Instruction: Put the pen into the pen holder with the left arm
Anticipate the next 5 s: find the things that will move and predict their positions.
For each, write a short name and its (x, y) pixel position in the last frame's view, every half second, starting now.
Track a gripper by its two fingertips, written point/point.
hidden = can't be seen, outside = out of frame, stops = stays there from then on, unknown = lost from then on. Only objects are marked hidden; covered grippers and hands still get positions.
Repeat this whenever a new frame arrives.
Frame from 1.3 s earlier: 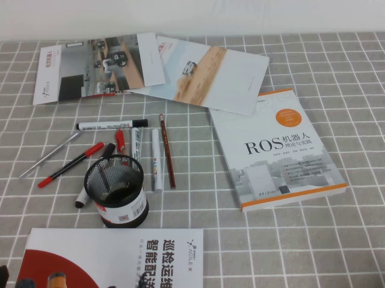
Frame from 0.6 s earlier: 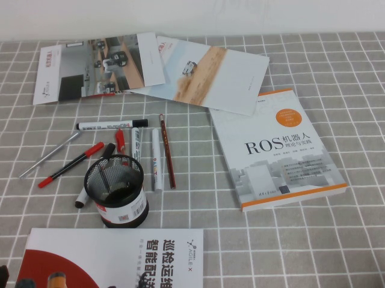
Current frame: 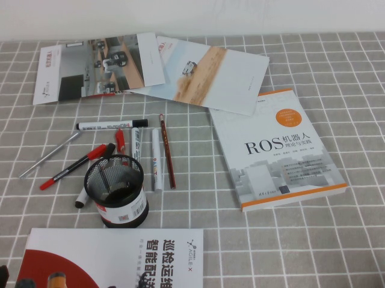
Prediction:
silver pen: (50, 155) (50, 155) (50, 155) (50, 155) (50, 155) (50, 155) (50, 155) (50, 155) (50, 155) (52, 158) (49, 138)
robot's left gripper: outside outside outside (12, 201)/(12, 201) (19, 153)/(19, 153) (45, 146)/(45, 146) (34, 146)/(34, 146) (33, 136)/(44, 143) (44, 151)/(53, 160) (48, 158)/(52, 161) (48, 158)/(50, 159)

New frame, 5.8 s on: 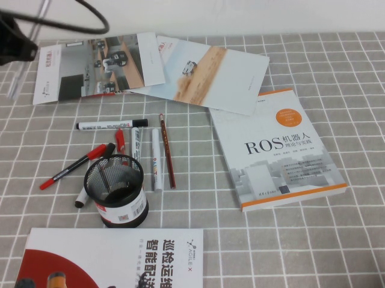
silver pen: (29, 46) (28, 116) (55, 127) (83, 138) (107, 150) (114, 164) (116, 174) (115, 181) (115, 188) stops
robot's left gripper: (27, 50)/(30, 51) (27, 122)/(30, 123) (62, 164)/(65, 165) (76, 146)/(80, 147) (108, 144)/(111, 145) (110, 152)/(122, 155) (102, 141)/(114, 144) (68, 170)/(68, 170) (58, 193)/(58, 193) (34, 201)/(34, 201) outside

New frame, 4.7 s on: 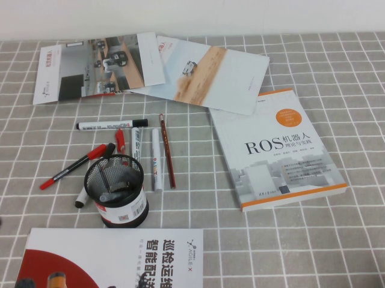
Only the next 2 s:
robot's left gripper: outside outside (1, 277)/(1, 277) stops

